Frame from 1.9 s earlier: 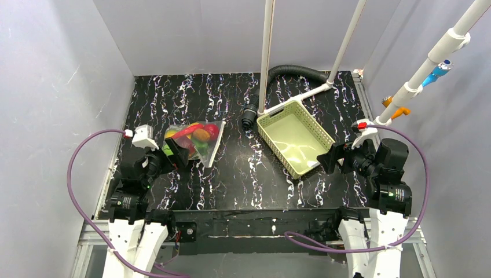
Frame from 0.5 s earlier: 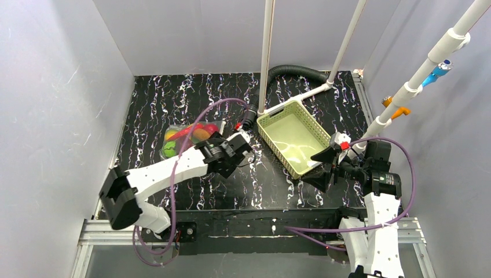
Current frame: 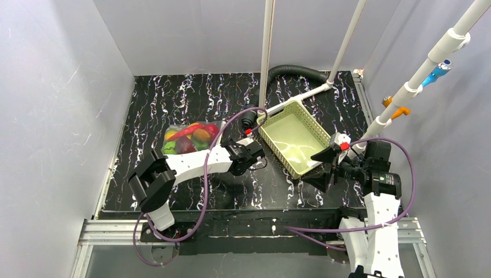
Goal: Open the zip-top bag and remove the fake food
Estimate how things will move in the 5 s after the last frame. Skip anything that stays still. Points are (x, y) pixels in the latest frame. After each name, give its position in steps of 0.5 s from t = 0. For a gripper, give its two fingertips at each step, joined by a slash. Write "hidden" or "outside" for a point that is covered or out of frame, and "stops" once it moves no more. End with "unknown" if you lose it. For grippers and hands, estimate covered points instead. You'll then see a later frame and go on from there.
clear zip-top bag with fake food: (196, 142) (196, 142) (214, 148) (225, 154) (236, 160) (245, 166) (247, 170) (247, 171) (257, 172) (264, 174) (264, 175)
robot's left gripper: (210, 154)/(214, 159) (210, 157)/(210, 157) (215, 157)/(215, 157) (220, 156)/(220, 156) (231, 158)/(231, 158) (242, 160)/(242, 160) (243, 166)/(243, 166) (240, 169)/(240, 169) (230, 162)/(240, 172) (226, 155)/(239, 176) (248, 150)/(258, 174)
robot's right gripper: (302, 177)/(311, 157) (302, 177)/(311, 157) (303, 178)/(311, 159) (302, 182)/(308, 161) (304, 181)/(307, 157) (299, 181)/(297, 155) (287, 167)/(282, 146) (282, 159)/(282, 156) (282, 151)/(282, 151) (282, 156)/(282, 156) (280, 157)/(280, 157)

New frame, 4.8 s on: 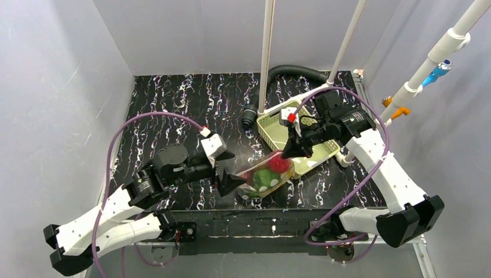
clear zip-top bag with fake food: (265, 175) (262, 175) (259, 176) (255, 175) (252, 177) (252, 178) (254, 179) (255, 179) stops
robot's left gripper: (235, 154)/(246, 178) (252, 148)/(261, 172) (258, 143)/(267, 168) (269, 146)/(276, 162) (268, 157)/(268, 157) (261, 161)/(261, 161) (262, 162)/(262, 162) (264, 161)/(264, 161) (265, 161)/(265, 161) (258, 142)/(269, 162) (273, 145)/(281, 154)
robot's right gripper: (281, 156)/(281, 156) (279, 157)/(279, 157) (278, 156)/(278, 156) (278, 156)/(278, 156) (282, 163)/(281, 145) (293, 165)/(293, 143) (288, 167)/(285, 144) (278, 167)/(274, 151) (274, 158)/(274, 157) stops

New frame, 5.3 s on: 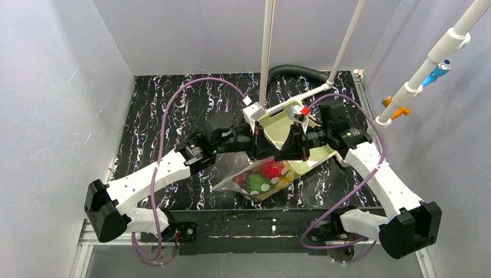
robot's left gripper: (279, 150)/(279, 151) (271, 152)/(271, 152) (265, 155)/(266, 155) (262, 155)/(262, 156) (259, 156)/(259, 157) (256, 157)/(256, 158) (253, 157)/(253, 158) (250, 158)/(250, 158) (248, 158)/(248, 159) (245, 160)/(245, 161) (243, 161)/(243, 162)

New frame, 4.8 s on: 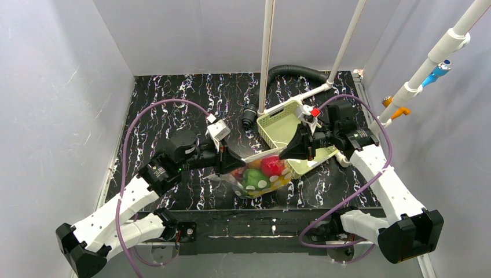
robot's left gripper: (244, 160)/(244, 161) (242, 161)/(243, 162) (241, 162)/(241, 163) (240, 163)/(240, 164) (238, 165)/(238, 165) (232, 168)/(232, 168) (230, 169)/(230, 169) (229, 174)/(229, 174) (224, 180)/(225, 181) (219, 181)/(219, 181) (213, 180)/(214, 181)

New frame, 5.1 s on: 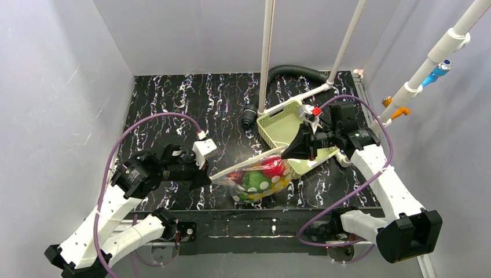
clear zip-top bag with fake food: (255, 177) (261, 170) (259, 171) (259, 171) (259, 171) (259, 171) (240, 164) (221, 143) (217, 139) (220, 143) (222, 142)
robot's left gripper: (211, 179)/(211, 180) (215, 165)/(227, 182) (229, 148)/(238, 157) (242, 151)/(246, 158) (248, 157)/(251, 162) (251, 163)/(251, 163) (228, 141)/(228, 141) (215, 116)/(215, 116) (227, 138)/(227, 138) (234, 134)/(234, 134) (235, 131)/(235, 131)
robot's right gripper: (281, 155)/(281, 155) (280, 151)/(280, 151) (279, 154)/(279, 154) (279, 156)/(279, 156) (279, 156)/(279, 156) (279, 156)/(279, 155) (280, 154)/(279, 134) (282, 153)/(281, 133) (264, 170)/(260, 152) (253, 166)/(248, 147) (242, 150)/(245, 137)

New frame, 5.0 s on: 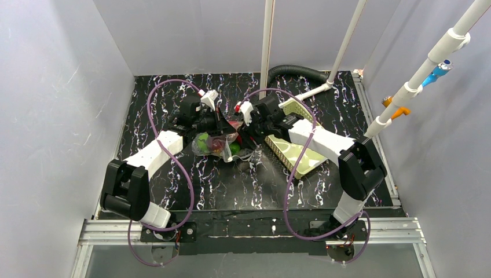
clear zip-top bag with fake food: (222, 142) (221, 142) (220, 141) (220, 143) (218, 145) (217, 147) (215, 154) (216, 160) (215, 161) (213, 163) (217, 159)
robot's left gripper: (235, 130)/(235, 130) (234, 129)/(234, 129) (233, 127)/(233, 127) (236, 130)/(236, 130) (236, 133)/(236, 133) (236, 133)/(236, 133) (236, 133)/(236, 133) (236, 138)/(236, 138) (236, 141)/(236, 141) (236, 142)/(236, 142) (236, 132)/(236, 132)
robot's right gripper: (242, 146)/(249, 135) (238, 141)/(251, 132) (234, 135)/(249, 126) (237, 126)/(251, 120) (232, 134)/(244, 128) (230, 135)/(242, 130) (225, 135)/(237, 131) (224, 141)/(235, 136) (219, 142)/(231, 138) (217, 141)/(226, 139) (231, 131)/(241, 128)

